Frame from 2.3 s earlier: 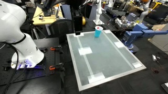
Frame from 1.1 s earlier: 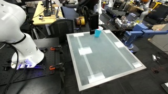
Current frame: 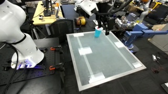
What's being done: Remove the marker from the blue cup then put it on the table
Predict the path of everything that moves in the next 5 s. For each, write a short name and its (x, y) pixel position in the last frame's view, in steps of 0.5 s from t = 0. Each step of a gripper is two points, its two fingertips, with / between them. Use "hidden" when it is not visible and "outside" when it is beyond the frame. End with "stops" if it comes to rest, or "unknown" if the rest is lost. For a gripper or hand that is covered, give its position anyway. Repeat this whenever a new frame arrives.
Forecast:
gripper: (108, 34)/(101, 28) (108, 30)/(100, 23) (107, 26)/(98, 19) (104, 23)/(95, 16) (102, 23)/(93, 16) (102, 22)/(94, 15) (102, 20)/(94, 15) (102, 18)/(94, 14) (102, 19)/(94, 17) (102, 20)/(94, 19) (101, 20)/(93, 20)

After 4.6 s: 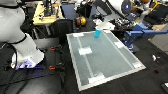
gripper: (102, 20)/(93, 19) (101, 20)/(93, 20) (101, 21)/(93, 20) (98, 23)/(91, 24) (100, 24)/(93, 25) (103, 23)/(96, 25) (103, 24)/(97, 26) (103, 25)/(98, 27) (102, 26)/(98, 27) (101, 27)/(98, 28) (101, 27)/(97, 29)

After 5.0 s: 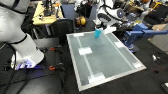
red and white marker: (98, 32) (98, 32) (98, 32) (98, 32) (98, 32) (98, 32) (99, 31) (100, 30) (101, 27) (102, 22) (106, 20)
gripper: (101, 27)/(97, 29) (100, 27)/(97, 28) (100, 28)/(97, 29) (100, 28)/(98, 29) (100, 28)/(98, 29) (100, 29)/(98, 29) (99, 29)/(98, 29) (101, 27)/(100, 27) (102, 23)/(101, 23) (102, 17)/(101, 18) (106, 14)/(105, 15)

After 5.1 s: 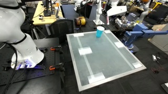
red and white marker: (108, 20) (109, 25) (105, 29) (109, 36) (114, 43) (110, 42) (107, 43) (104, 44) (101, 47) (101, 50) (102, 51)
gripper: (109, 14)/(107, 15) (111, 22)/(109, 22) (108, 27)/(106, 27) (111, 30)/(109, 30) (117, 38)/(115, 38) (113, 37)/(111, 37) (110, 38)/(108, 38) (107, 41)/(106, 40) (104, 44)/(103, 43) (105, 45)/(101, 44) (108, 44)/(101, 41)

